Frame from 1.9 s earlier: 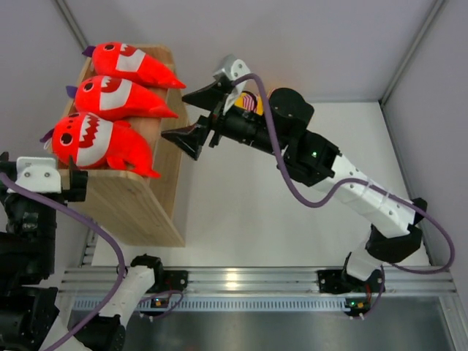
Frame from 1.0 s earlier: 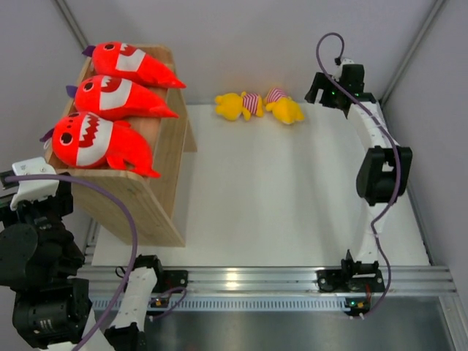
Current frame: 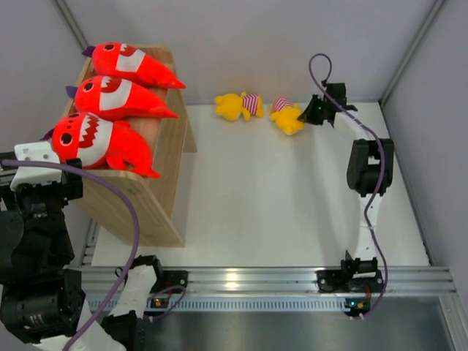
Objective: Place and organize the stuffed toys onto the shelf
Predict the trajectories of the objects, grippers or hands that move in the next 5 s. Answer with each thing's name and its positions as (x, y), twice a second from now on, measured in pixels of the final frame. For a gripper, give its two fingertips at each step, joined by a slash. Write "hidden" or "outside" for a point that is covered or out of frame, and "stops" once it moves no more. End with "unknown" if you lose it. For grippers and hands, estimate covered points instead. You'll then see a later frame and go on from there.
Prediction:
yellow plush toy with striped shirt: (287, 116) (310, 130) (325, 134) (315, 108) (293, 85) (244, 89) (243, 94) (238, 95) (242, 110) (254, 144) (260, 157)
robot's left gripper: outside/(55, 160) (12, 152)/(69, 151) (54, 117)/(104, 130) (131, 76)/(161, 102) (173, 78)/(196, 108) (223, 94)/(239, 129) (235, 97)/(249, 132) (239, 115)/(240, 116) (246, 137)/(246, 138) (249, 169)/(249, 170) (253, 177)/(252, 178)
robot's right gripper: (298, 119)/(298, 119) (339, 128)/(339, 128) (339, 121)/(339, 121) (330, 108)/(330, 108) (310, 90)/(310, 90) (265, 97)/(265, 97) (247, 115)/(247, 115) (235, 111)/(235, 111) (256, 144)/(275, 107) (313, 118)/(325, 83) (283, 130)/(280, 96)

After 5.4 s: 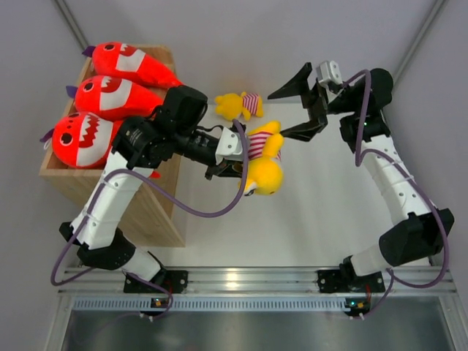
yellow plush toy with striped shirt: (261, 159) (261, 159) (259, 156) (256, 145) (247, 140) (247, 142) (255, 166) (266, 182) (271, 180) (275, 174) (280, 168)
robot's left gripper: (252, 176)/(252, 178) (252, 178)/(252, 179) (250, 175)/(250, 176) (246, 161)/(246, 163) (240, 156)/(240, 157) (237, 157)/(237, 160) (247, 185)/(246, 188) (256, 199)/(254, 201) (259, 198)/(257, 200) (268, 191)/(266, 194) (270, 174)/(255, 205)
robot's right gripper: (275, 135)/(267, 100) (256, 138)/(246, 122) (257, 135)/(257, 135) (271, 120)/(271, 120) (272, 131)/(272, 131) (273, 133)/(273, 133) (278, 156)/(285, 124) (282, 170)/(282, 134) (286, 177)/(283, 140) (279, 170)/(277, 157) (280, 157)/(280, 157)

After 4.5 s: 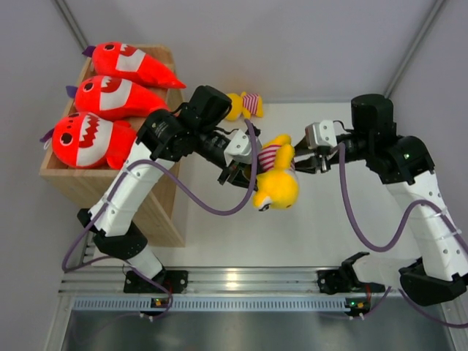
yellow plush toy with striped shirt: (276, 174) (281, 167) (272, 131) (271, 124) (264, 119) (260, 123) (263, 125) (263, 126) (263, 127) (244, 118) (218, 113)
robot's left gripper: (268, 191)/(266, 193) (269, 171)/(253, 205) (249, 142)/(243, 182) (247, 126)/(248, 162) (257, 119)/(256, 150) (253, 128)/(253, 128) (254, 130)/(254, 130) (257, 134)/(257, 134) (258, 135)/(258, 135) (249, 105)/(259, 138) (186, 67)/(218, 103)
robot's right gripper: (279, 167)/(278, 161) (280, 155)/(280, 155) (280, 134)/(280, 134) (276, 136)/(276, 136) (270, 141)/(270, 141) (268, 150)/(268, 150) (281, 143)/(290, 141) (281, 134)/(291, 135) (281, 133)/(281, 133) (272, 125)/(272, 125) (218, 117)/(218, 117)

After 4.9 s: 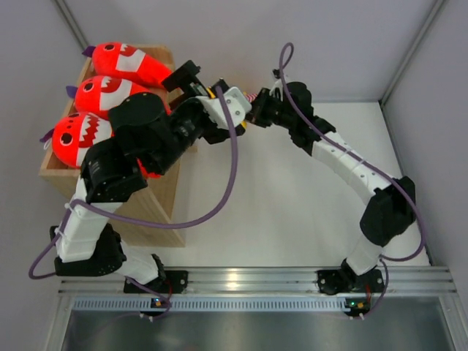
yellow plush toy with striped shirt: (227, 110) (193, 123) (170, 132) hidden hidden (162, 132) hidden hidden (162, 132) stops
yellow plush toy with striped shirt: (239, 106) (239, 106) (239, 106) (239, 106) (239, 106) (239, 106) (239, 107) (245, 109) (258, 98) (235, 135) (203, 154)
robot's left gripper: (199, 70)/(227, 106) (184, 67)/(216, 103) (183, 70)/(215, 105) (186, 72)/(216, 108) (181, 71)/(212, 105) (176, 69)/(207, 101) (177, 69)/(208, 102) (174, 69)/(205, 101) (143, 69)/(178, 101) (128, 67)/(166, 98) (145, 74)/(178, 108)
robot's right gripper: (235, 115)/(235, 115) (186, 132)/(186, 132) (173, 131)/(179, 133) (178, 126)/(191, 131) (264, 67)/(276, 77) (263, 100)/(272, 111) (252, 95)/(261, 105) (257, 113)/(257, 113) (285, 96)/(285, 96) (257, 139)/(257, 139) (221, 164)/(221, 164)

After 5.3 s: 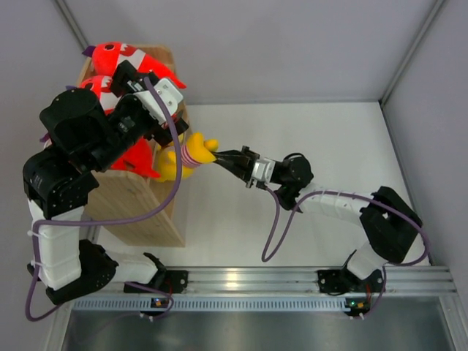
yellow plush toy with striped shirt: (183, 159) (168, 175) (170, 187) (169, 187) (165, 184) (160, 176) stops
robot's left gripper: (147, 77)/(179, 111) (139, 78)/(173, 112) (141, 78)/(174, 112) (140, 78)/(174, 112) (140, 78)/(174, 113) (140, 78)/(174, 113) (140, 78)/(173, 113) (137, 79)/(171, 113) (139, 82)/(172, 117) (119, 83)/(157, 120) (89, 87)/(133, 120)
robot's right gripper: (207, 157)/(207, 157) (187, 178)/(187, 178) (191, 197)/(191, 185) (190, 200)/(189, 180) (185, 189)/(185, 189) (177, 178)/(177, 178) (178, 179)/(176, 172) (189, 187)/(184, 171) (203, 184)/(203, 163) (182, 165)/(186, 137) (177, 181)/(181, 162)

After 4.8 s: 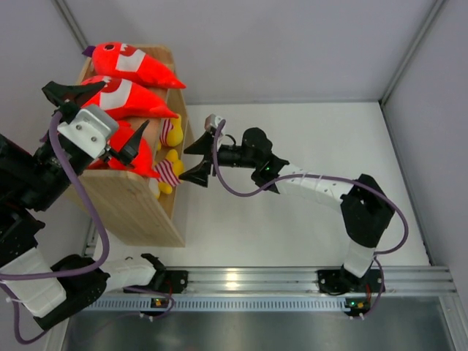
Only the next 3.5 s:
robot's left gripper: (104, 84)/(146, 120) (62, 90)/(113, 118) (2, 95)/(66, 108) outside/(58, 108) outside/(57, 111) outside/(47, 117) outside/(50, 123) outside/(57, 126)
robot's right gripper: (180, 178)/(184, 154) (178, 175)/(179, 169) (179, 176)/(179, 176) (176, 178)/(176, 178) (169, 184)/(175, 176) (176, 178)/(194, 153) (250, 129)/(276, 116) (314, 134)/(340, 140)

